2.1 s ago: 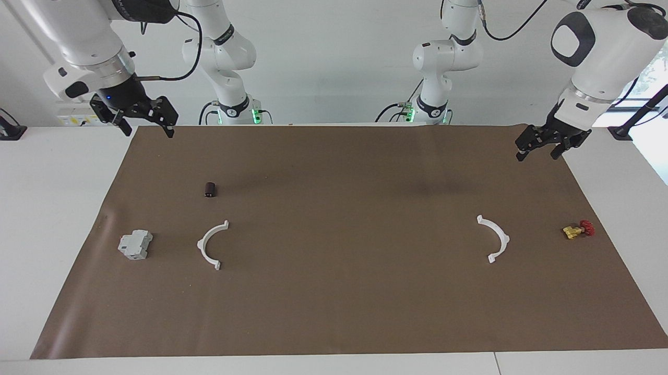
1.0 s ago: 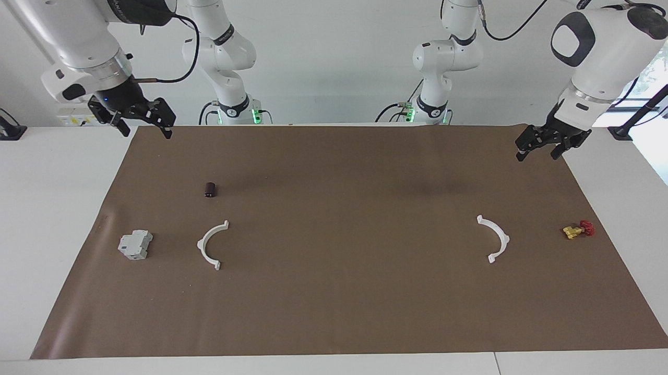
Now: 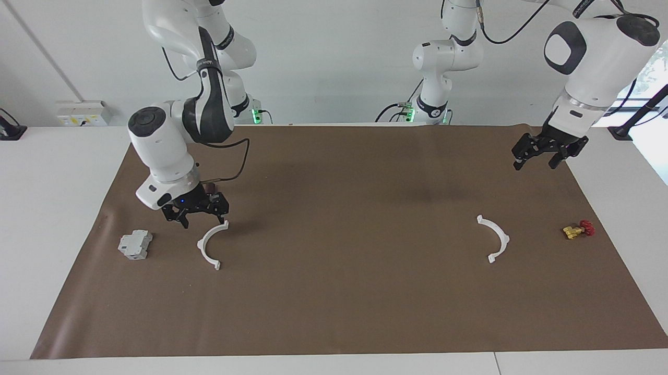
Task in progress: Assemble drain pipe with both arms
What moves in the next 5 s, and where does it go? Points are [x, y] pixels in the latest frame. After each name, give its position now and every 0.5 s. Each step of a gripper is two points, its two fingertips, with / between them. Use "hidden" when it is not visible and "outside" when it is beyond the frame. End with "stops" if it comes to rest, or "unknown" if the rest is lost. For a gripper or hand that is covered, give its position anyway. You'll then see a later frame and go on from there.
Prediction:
white half-ring pipe clamp: [212, 244] [212, 244] [212, 244] [212, 244] [212, 244] [217, 243] [248, 235] [332, 223] [348, 228] stops
white half-ring pipe clamp: [495, 237] [495, 237] [495, 237] [495, 237] [495, 238] [497, 239] [499, 241] [499, 239] [463, 237] [415, 233] [392, 233]
robot's left gripper: [519, 172]/[552, 170] [508, 215]/[539, 213] [503, 234]/[532, 231] [499, 238]/[527, 236] [497, 239]/[518, 237] [505, 240]/[511, 239] [508, 241]/[514, 241] [513, 238]/[519, 238] [472, 239]/[479, 239] [422, 234]/[428, 234] [400, 234]/[406, 233]
robot's right gripper: [187, 230]/[219, 226] [187, 243]/[217, 240] [188, 245]/[212, 243] [190, 248]/[209, 246] [193, 248]/[208, 247] [198, 247]/[205, 247] [234, 239]/[241, 239] [341, 221]/[348, 220] [333, 232]/[340, 232] [333, 232]/[340, 231] [322, 231]/[346, 228]

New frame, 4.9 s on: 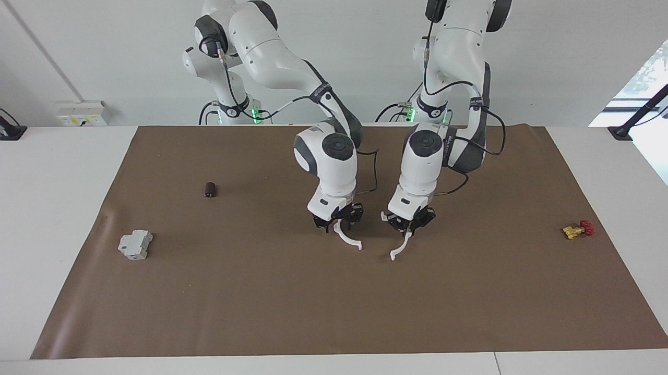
white half-ring pipe clamp: [397, 234] [378, 230] [372, 228] stops
robot's left gripper: [406, 235]/[412, 234] [384, 230]/[390, 229] [380, 228]/[386, 228] [376, 227]/[382, 226] [376, 227]/[382, 226] [375, 227]/[381, 227] [365, 229]/[391, 226] [403, 234]/[432, 229] [452, 219]/[483, 216] [508, 194]/[540, 192] [526, 179]/[559, 176]
robot's right gripper: [328, 231]/[346, 229] [259, 233]/[291, 229] [208, 205]/[244, 201] [150, 159]/[189, 157] [151, 143]/[189, 142] [156, 143]/[194, 141] [148, 143]/[186, 143] [147, 145]/[185, 145] [145, 147]/[183, 147] [141, 146]/[180, 146] [137, 145]/[175, 146]

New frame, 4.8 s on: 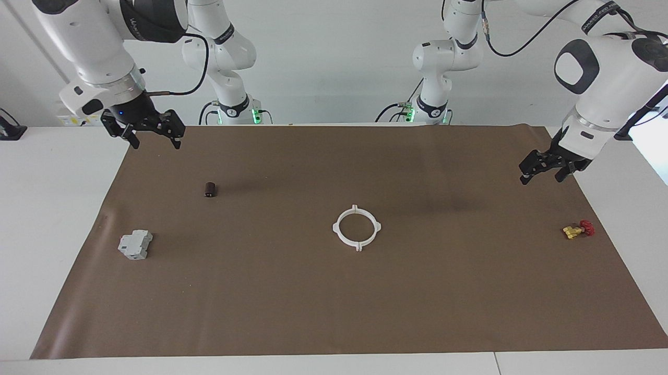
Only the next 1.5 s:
robot's left gripper: [526, 182]/[559, 179] [523, 178]/[556, 176] [524, 168]/[557, 166] [518, 158]/[550, 156]

